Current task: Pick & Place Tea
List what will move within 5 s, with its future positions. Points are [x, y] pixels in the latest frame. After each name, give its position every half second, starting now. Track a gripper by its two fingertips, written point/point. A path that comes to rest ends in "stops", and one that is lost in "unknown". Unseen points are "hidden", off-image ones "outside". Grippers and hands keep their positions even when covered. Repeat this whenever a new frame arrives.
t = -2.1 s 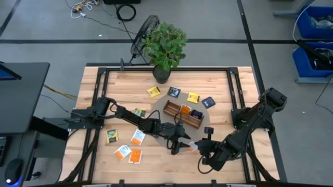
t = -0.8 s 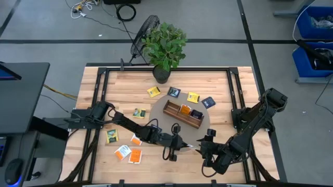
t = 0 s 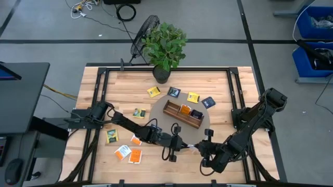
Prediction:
orange and white tea packet: [192, 148] [193, 146] [185, 132] [178, 116] [176, 111] hidden hidden hidden hidden [185, 109] [185, 109]
robot's left gripper: [189, 148]/[189, 149] [177, 146]/[177, 146] [161, 135]/[160, 136] [154, 131]/[154, 131] [145, 125]/[145, 125] [146, 125]/[145, 125] [146, 125]/[146, 126] [146, 125]/[146, 126] [143, 135]/[143, 136] [144, 148]/[144, 148] [144, 162]/[144, 162]
robot's right gripper: [195, 146]/[195, 146] [197, 145]/[197, 145] [190, 128]/[190, 128] [186, 112]/[186, 112] [187, 106]/[187, 106] [188, 108]/[188, 108] [186, 109]/[187, 108] [185, 113]/[188, 106] [184, 121]/[186, 115] [184, 128]/[185, 122] [185, 130]/[186, 124]

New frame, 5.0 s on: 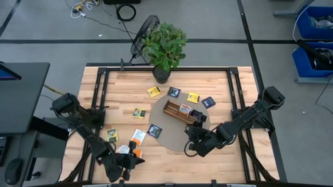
orange tea packet: [135, 156] [135, 156] [135, 156] [135, 157] [142, 157] [154, 156] [166, 153] [174, 148] [179, 140] stops
robot's left gripper: [144, 162]/[144, 162] [138, 166]/[138, 168] [137, 158]/[136, 165] [137, 159]/[137, 162] [142, 163]/[142, 163] [153, 161]/[153, 161] [165, 159]/[165, 159] [173, 151]/[173, 151] [178, 144]/[178, 144] [178, 143]/[178, 143] [176, 140]/[174, 143]
robot's right gripper: [185, 130]/[186, 124] [184, 130]/[186, 124] [185, 130]/[186, 124] [184, 130]/[186, 125] [184, 131]/[186, 125] [182, 143]/[182, 137] [183, 145]/[183, 140] [184, 149]/[183, 143] [182, 143]/[181, 138] [181, 141]/[181, 140] [183, 139]/[183, 139]

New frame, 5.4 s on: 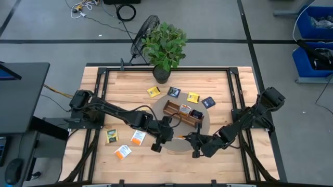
orange tea packet: [177, 138] [177, 137] [178, 135] [178, 132] [179, 128] [181, 116] [183, 110] stops
robot's left gripper: [172, 137]/[171, 140] [173, 133]/[172, 137] [173, 129]/[172, 136] [173, 130]/[172, 134] [172, 131]/[172, 131] [173, 115]/[173, 115] [176, 107]/[176, 107] [177, 110]/[177, 110] [178, 110]/[177, 110] [179, 107]/[179, 108] [181, 104]/[180, 108]
robot's right gripper: [183, 137]/[183, 137] [183, 136]/[183, 136] [182, 134]/[182, 134] [181, 133]/[181, 133] [183, 137]/[184, 134] [195, 141]/[195, 135] [197, 137]/[199, 131] stops

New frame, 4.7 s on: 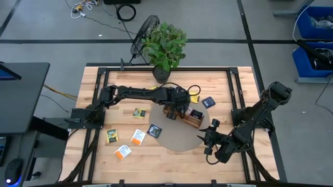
robot's left gripper: [181, 104]/[180, 106] [183, 106]/[182, 110] [192, 113]/[192, 115] [200, 129]/[200, 130] [180, 134]/[180, 135] [158, 136]/[158, 137] [146, 140]/[146, 140] [146, 139]/[146, 139] [146, 135]/[145, 135] [139, 128]/[139, 129] [137, 131]/[138, 136]

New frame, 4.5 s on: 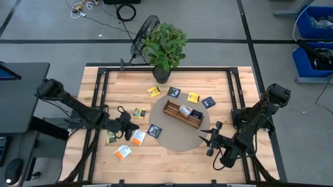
orange and white tea packet: [138, 137] [138, 137] [138, 137] [138, 137] [140, 140] [142, 142] [147, 138] [154, 136] [164, 136] [171, 136] [172, 135]
robot's left gripper: [139, 128]/[139, 129] [137, 131]/[138, 136] [135, 131]/[137, 135] [135, 132]/[138, 136] [136, 136]/[137, 138] [142, 138]/[142, 138] [145, 136]/[145, 136] [149, 134]/[149, 134] [161, 133]/[161, 133] [167, 134]/[167, 134] [168, 134]/[168, 134]
robot's right gripper: [199, 136]/[200, 131] [198, 136]/[200, 130] [198, 136]/[200, 130] [198, 135]/[200, 130] [198, 135]/[200, 130] [198, 135]/[200, 130] [195, 130]/[198, 125] [181, 138]/[182, 132] [176, 139]/[176, 129] [176, 138]/[176, 129] [176, 136]/[176, 130]

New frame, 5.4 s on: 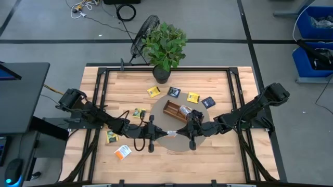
orange and white tea packet: [172, 134] [176, 125] [183, 114] [183, 113] stops
robot's left gripper: [168, 134]/[168, 134] [166, 133]/[166, 138] [164, 137]/[164, 142] [163, 140]/[163, 145] [162, 140]/[162, 146] [154, 149]/[153, 154] [142, 151]/[142, 156] [130, 152]/[131, 154] [128, 151]/[128, 151] [124, 142]/[125, 144] [122, 145]/[125, 152]
robot's right gripper: [176, 132]/[176, 132] [179, 126]/[179, 126] [187, 115]/[187, 115] [188, 111]/[188, 111] [187, 112]/[188, 110] [185, 116]/[190, 109] [186, 117]/[190, 110] stops

